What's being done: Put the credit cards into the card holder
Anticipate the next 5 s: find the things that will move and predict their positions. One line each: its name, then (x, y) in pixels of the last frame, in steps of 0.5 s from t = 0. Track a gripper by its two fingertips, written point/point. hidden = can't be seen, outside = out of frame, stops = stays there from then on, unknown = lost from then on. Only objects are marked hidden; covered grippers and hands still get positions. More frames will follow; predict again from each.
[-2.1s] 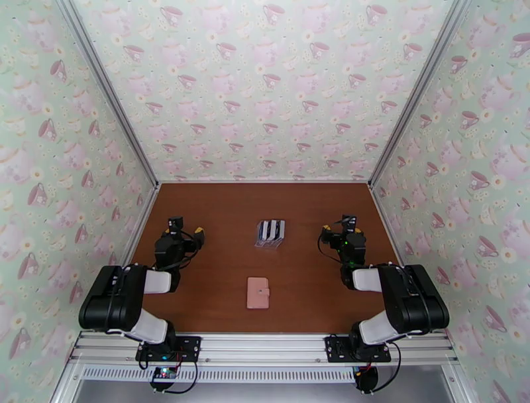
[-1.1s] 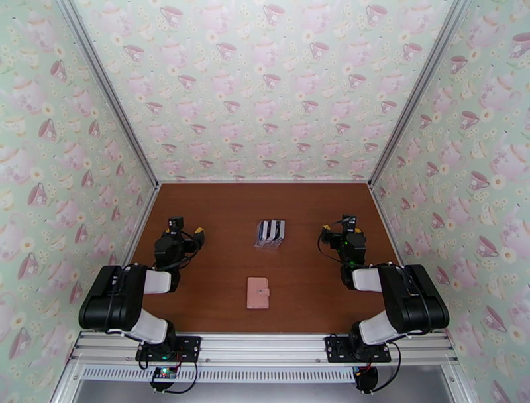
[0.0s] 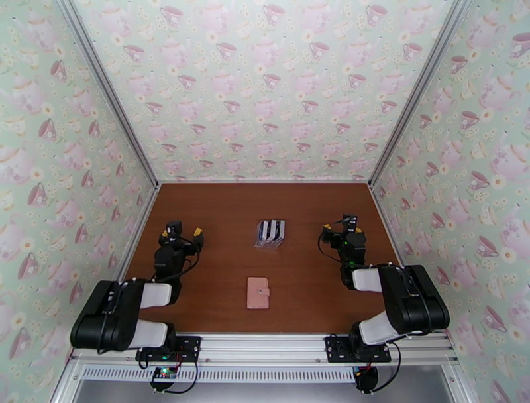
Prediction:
left gripper: (166, 231)/(200, 229) (177, 224)/(214, 223) (195, 239)/(229, 236) (215, 265)/(241, 263) (225, 281)/(243, 279) (233, 294)/(245, 293) (233, 294)/(245, 293) (233, 295)/(245, 294) (236, 296)/(247, 296) (241, 293)/(250, 294) (244, 292)/(250, 293)
right gripper: (325, 225)/(359, 228) (333, 212)/(367, 220) (313, 231)/(345, 245) (282, 266)/(312, 277) (265, 280)/(295, 288) (252, 292)/(279, 298) (247, 292)/(274, 298) (246, 293)/(271, 297) (247, 292)/(271, 295) (252, 291)/(273, 294) (261, 289)/(278, 294)

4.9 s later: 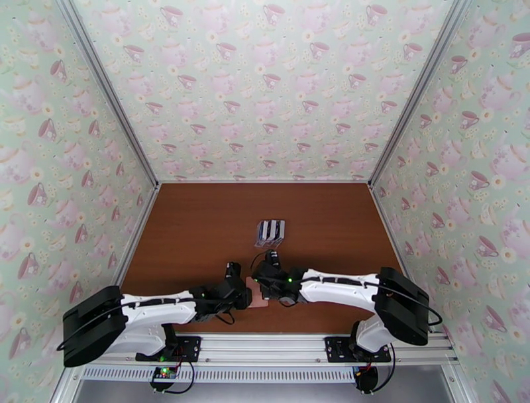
left gripper: (243, 292)/(250, 294) (245, 291)/(251, 293) (245, 291)/(251, 293) (244, 289)/(250, 291) (244, 288)/(248, 290) (243, 286)/(247, 288) (242, 286)/(246, 288) (242, 286)/(246, 289) (243, 285)/(247, 288) (246, 282)/(250, 285) (246, 279)/(250, 281)
right gripper: (260, 289)/(277, 294) (266, 288)/(281, 294) (265, 286)/(278, 293) (263, 284)/(274, 292) (261, 283)/(270, 291) (259, 282)/(267, 290) (259, 282)/(267, 289) (259, 282)/(267, 289) (258, 282)/(266, 289) (259, 281)/(267, 288) (259, 277)/(267, 286)

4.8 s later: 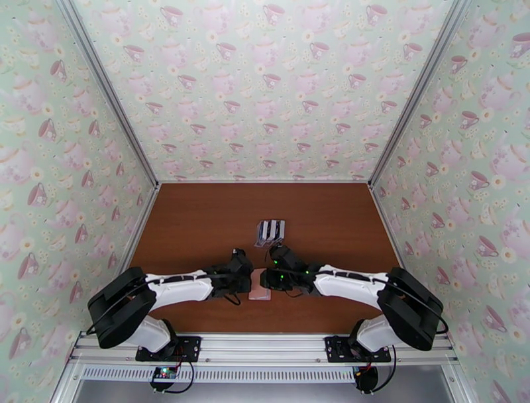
pink card holder wallet: (260, 284) (260, 283) (260, 283) (257, 283) (253, 283) (251, 283) (250, 283) (250, 283) stops
left gripper: (248, 279)/(252, 282) (243, 278)/(248, 280) (235, 276)/(243, 277) (227, 277)/(239, 277) (228, 280)/(240, 281) (233, 281)/(242, 284) (231, 281)/(239, 283) (228, 281)/(237, 282) stops
right gripper: (261, 279)/(268, 287) (256, 276)/(266, 286) (251, 273)/(263, 285) (246, 271)/(258, 284) (242, 270)/(253, 282) (238, 270)/(248, 281) (236, 270)/(245, 281) (236, 270)/(244, 280) (234, 270)/(242, 280) (237, 271)/(246, 282) (245, 273)/(253, 284)

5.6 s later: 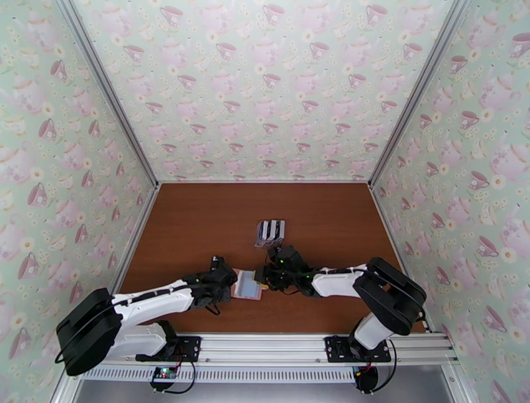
pink card holder wallet: (244, 284) (248, 282) (253, 281) (258, 279) stops
left gripper: (229, 283)/(234, 284) (231, 281)/(236, 283) (236, 279)/(240, 281) (241, 277)/(246, 279) (247, 274)/(251, 277) (254, 275)/(259, 278) (257, 279)/(262, 282) (248, 284)/(253, 287) stops
right gripper: (254, 275)/(262, 287) (266, 277)/(267, 287) (268, 274)/(270, 284) (267, 269)/(273, 280) (267, 265)/(277, 276) stops

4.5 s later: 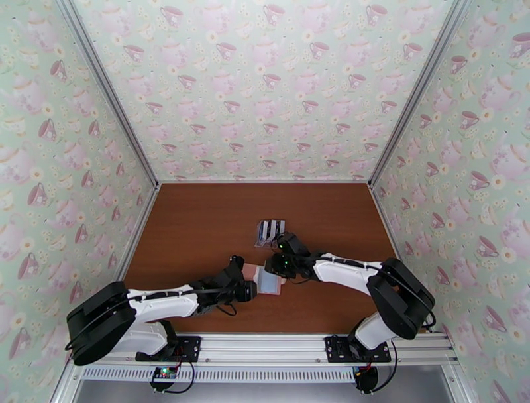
right gripper: (265, 265)/(274, 275) (266, 266)/(275, 275) (265, 265)/(274, 274) (262, 265)/(272, 274) (260, 267)/(269, 276) (257, 268)/(266, 277) (255, 269)/(264, 278) (255, 267)/(263, 275) (258, 269)/(266, 279) stops

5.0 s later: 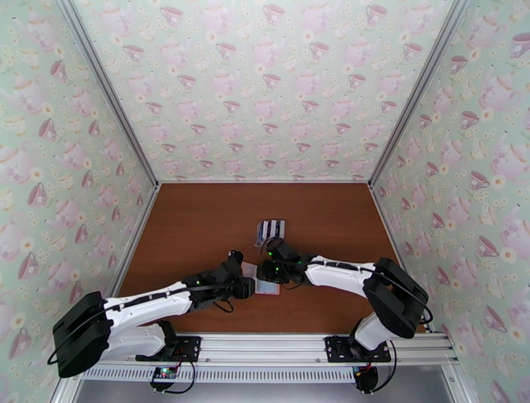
left gripper: (245, 280)/(253, 283) (245, 279)/(250, 281) (244, 279)/(248, 280) (243, 280)/(246, 282) (244, 277)/(248, 279) (251, 260)/(254, 262) (252, 240)/(255, 242) (254, 238)/(257, 240) stops
right gripper: (257, 271)/(267, 281) (260, 273)/(269, 282) (267, 275)/(275, 284) (278, 277)/(286, 286) (278, 273)/(287, 282) (271, 252)/(282, 262) (269, 226)/(279, 234) stops

